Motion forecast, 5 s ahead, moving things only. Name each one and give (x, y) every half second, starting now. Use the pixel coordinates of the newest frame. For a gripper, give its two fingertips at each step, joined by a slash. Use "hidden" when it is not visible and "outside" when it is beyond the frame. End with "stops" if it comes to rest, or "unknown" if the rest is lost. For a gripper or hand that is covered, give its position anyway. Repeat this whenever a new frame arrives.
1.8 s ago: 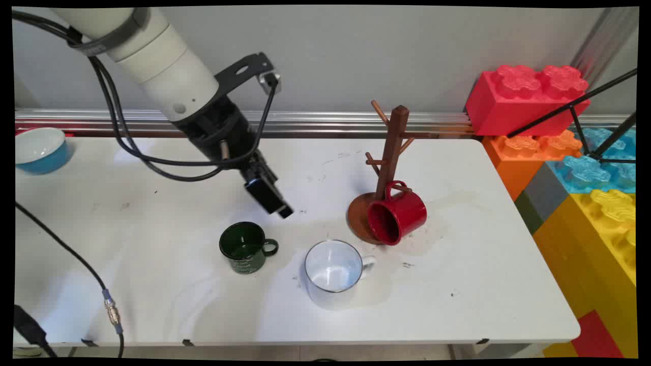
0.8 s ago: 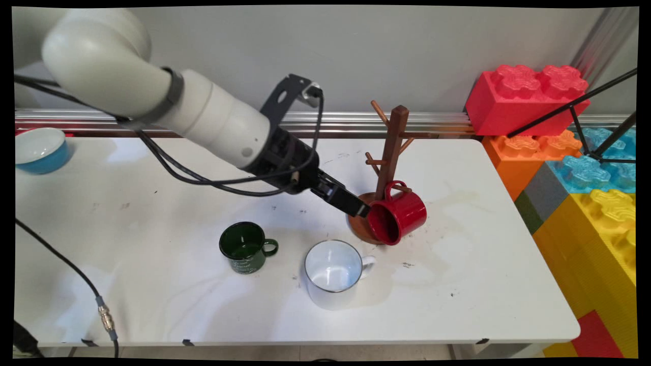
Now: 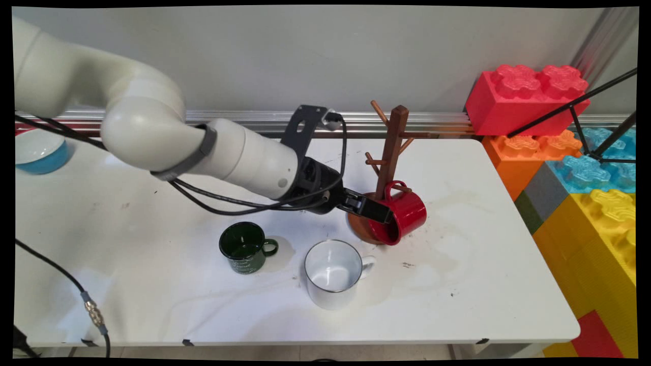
red mug: (398, 216) (398, 216) (398, 216) (398, 216) (398, 216) (398, 216) (400, 216) (405, 215) (413, 214) (420, 217) (431, 229)
black robot gripper: (389, 217)/(380, 221) (399, 220)/(388, 222) (410, 222)/(395, 224) (419, 225)/(401, 226) (430, 226)/(409, 226) (437, 223)/(415, 224) (430, 223)/(416, 223) (422, 223)/(415, 223) (422, 224)/(416, 224) (430, 224)/(424, 224) (449, 230)/(441, 230)

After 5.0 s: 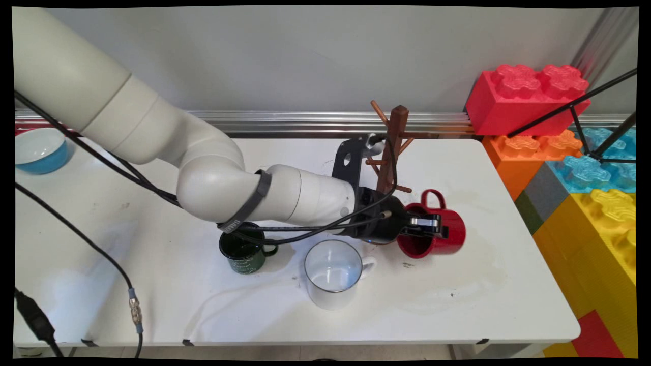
red mug: (431, 229) (447, 234) (438, 229) (427, 223) (396, 221) (364, 209) (329, 192) (293, 173) (285, 163) (286, 166) (288, 178)
black robot gripper: (449, 230)/(441, 230) (464, 235)/(457, 235) (453, 228)/(446, 228) (439, 221)/(433, 221) (404, 217)/(399, 217) (371, 204)/(368, 204) (336, 189)/(334, 190) (297, 172)/(296, 173) (285, 165)/(285, 166) (284, 171)/(285, 171) (285, 184)/(286, 183)

